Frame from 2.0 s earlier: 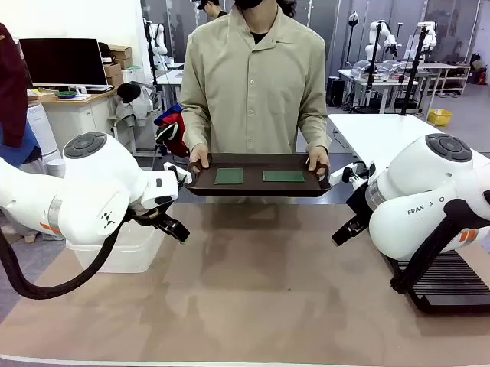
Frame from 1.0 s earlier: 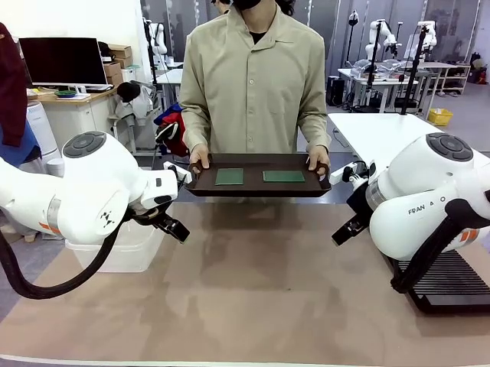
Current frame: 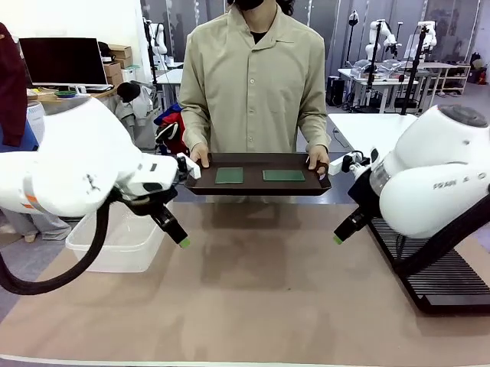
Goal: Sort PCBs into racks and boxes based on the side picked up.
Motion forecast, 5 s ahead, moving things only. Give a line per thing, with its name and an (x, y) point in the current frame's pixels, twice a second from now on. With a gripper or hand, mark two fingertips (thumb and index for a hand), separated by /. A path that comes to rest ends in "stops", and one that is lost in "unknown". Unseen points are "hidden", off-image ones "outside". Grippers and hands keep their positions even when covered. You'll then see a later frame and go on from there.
green circuit board: (229, 175) (228, 174) (230, 174) (230, 174) (230, 174) (229, 174) (229, 174) (228, 174) (228, 175) (227, 180) (226, 185)
hand on the left: (207, 166)/(197, 171) (205, 165)/(195, 170) (207, 165)/(197, 170) (207, 165)/(197, 170) (206, 165)/(196, 169) (205, 165)/(195, 170) (205, 165)/(195, 170) (205, 165)/(195, 170) (206, 164)/(195, 168) (207, 157)/(192, 161) (209, 150)/(190, 154)
robot's left gripper: (187, 247)/(170, 226) (168, 215)/(159, 195) (152, 176)/(144, 155) (152, 175)/(144, 154) (137, 158)/(137, 138) (131, 148)/(132, 127) (132, 146)/(132, 124) (133, 143)/(133, 123) (130, 135)/(129, 117) (127, 132)/(125, 114) (127, 132)/(125, 114)
robot's right gripper: (360, 224)/(338, 241) (372, 200)/(356, 216) (405, 165)/(391, 176) (403, 165)/(389, 178) (420, 141)/(411, 156) (442, 119)/(432, 135) (443, 117)/(433, 133) (445, 110)/(434, 125) (451, 99)/(440, 113) stops

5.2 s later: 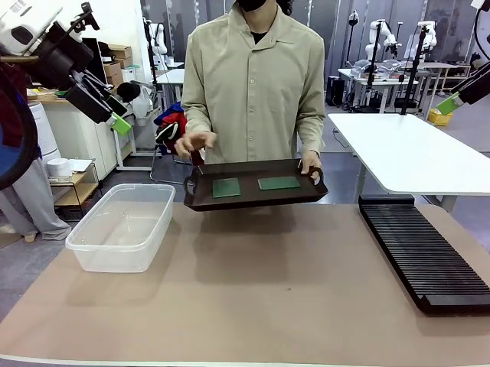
dark brown handled tray: (256, 183) (254, 174) (259, 173) (262, 172) (259, 173) (253, 176) (251, 183) (253, 183) (254, 184) stops
green circuit board: (226, 187) (224, 176) (217, 135) (201, 122) (192, 120) (187, 121) (189, 131) (191, 133) stops
green circuit board: (279, 183) (278, 175) (282, 175) (285, 174) (283, 174) (277, 177) (277, 183) (278, 184) (280, 185) stops
hand on the left: (210, 147)/(189, 151) (235, 171)/(205, 174) (228, 135)/(211, 136) (211, 118)/(196, 123) (199, 114)/(184, 121) (192, 115)/(178, 122) (194, 122)/(177, 128) (196, 124)/(178, 129) stops
robot's left gripper: (127, 132)/(125, 114) (127, 132)/(125, 114) (127, 132)/(125, 114) (127, 132)/(125, 114) (127, 132)/(125, 114) (127, 132)/(125, 114) (127, 132)/(125, 114) (127, 132)/(125, 114) (131, 135)/(121, 134) (138, 124)/(127, 132) (145, 123)/(132, 136)

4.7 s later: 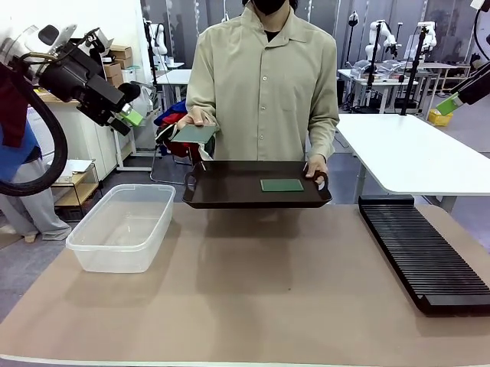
hand on the left: (200, 125)/(181, 130) (200, 123)/(181, 129) (200, 122)/(181, 128) (199, 124)/(180, 129) (198, 124)/(179, 129) (196, 123)/(179, 128) (192, 122)/(175, 124) (192, 119)/(175, 123) (191, 118)/(173, 122) (195, 117)/(173, 121) (195, 153)/(183, 159)
robot's left gripper: (140, 124)/(129, 133) (152, 123)/(139, 143) (175, 126)/(164, 153) (175, 125)/(164, 152) (182, 123)/(173, 151) (185, 130)/(184, 136) (183, 129)/(182, 137) (184, 133)/(184, 134) stops

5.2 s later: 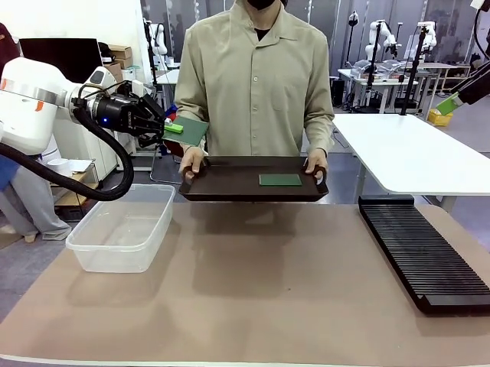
green circuit board: (186, 131) (186, 131) (182, 135) (158, 156) (138, 170) (134, 189) (133, 202) (134, 204) (138, 216) (140, 222) (140, 227)
hand on the left: (195, 171)/(188, 177) (195, 171)/(189, 176) (202, 170)/(196, 175) (206, 169)/(200, 175) (205, 169)/(198, 175) (203, 167)/(196, 173) (200, 163)/(193, 169) (199, 161)/(192, 167) stops
hand on the right: (308, 172)/(318, 177) (307, 170)/(317, 175) (312, 167)/(323, 174) (314, 167)/(326, 175) (313, 165)/(324, 175) (314, 160)/(323, 172) (314, 158)/(322, 171) stops
robot's left gripper: (183, 132)/(183, 133) (183, 132)/(183, 133) (182, 136)/(182, 136) (153, 156)/(153, 156) (135, 169)/(134, 170) (131, 192)/(131, 192) (132, 204)/(131, 204) (131, 202)/(130, 203) (136, 217)/(135, 218) (138, 224)/(137, 224) (139, 231)/(138, 231)

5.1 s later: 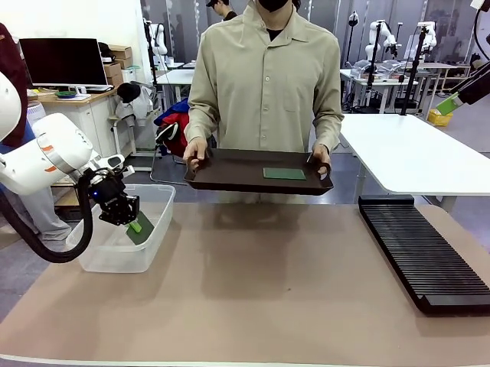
green circuit board: (139, 228) (136, 232) (136, 235) (136, 238) stops
robot's left gripper: (140, 231)/(136, 233) (139, 228)/(123, 233) (138, 217)/(114, 225) (139, 212)/(113, 220) (139, 212)/(113, 220) (138, 208)/(112, 215) (126, 164)/(105, 168) (113, 126)/(97, 124) (116, 115)/(103, 109) (116, 115)/(103, 110) (119, 104)/(107, 100)

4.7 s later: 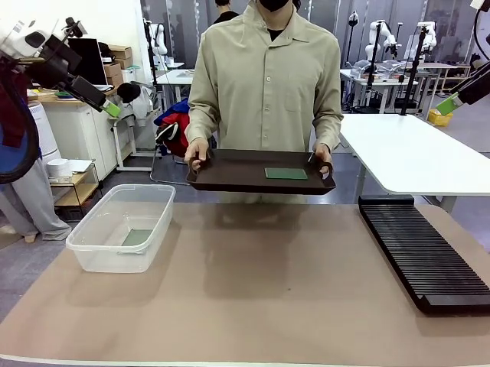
dark brown handled tray: (260, 171) (260, 171) (260, 171) (260, 170) (260, 169) (261, 169) (258, 168) (256, 167) (242, 166) (236, 169) (243, 171)
green circuit board: (286, 174) (285, 174) (285, 173) (285, 172) (286, 171) (285, 157) (280, 122) (276, 87) (311, 110) (326, 125) (332, 133)
hand on the left: (202, 160)/(195, 167) (201, 160)/(195, 167) (201, 161)/(194, 168) (201, 163)/(194, 168) (202, 164)/(195, 168) (203, 163)/(196, 167) (202, 163)/(194, 166) (201, 163)/(192, 165) (189, 162)/(180, 165) (183, 163)/(174, 167) (189, 164)/(181, 167)
hand on the right: (317, 155)/(325, 171) (317, 155)/(324, 171) (316, 155)/(324, 170) (316, 154)/(324, 169) (314, 153)/(330, 167) (307, 143)/(330, 152) (297, 117)/(307, 121) (287, 92)/(285, 89) (311, 109)/(319, 112) (322, 121)/(335, 126) (327, 127)/(342, 131)
robot's left gripper: (117, 113)/(104, 107) (119, 100)/(108, 96) (113, 96)/(104, 89) stops

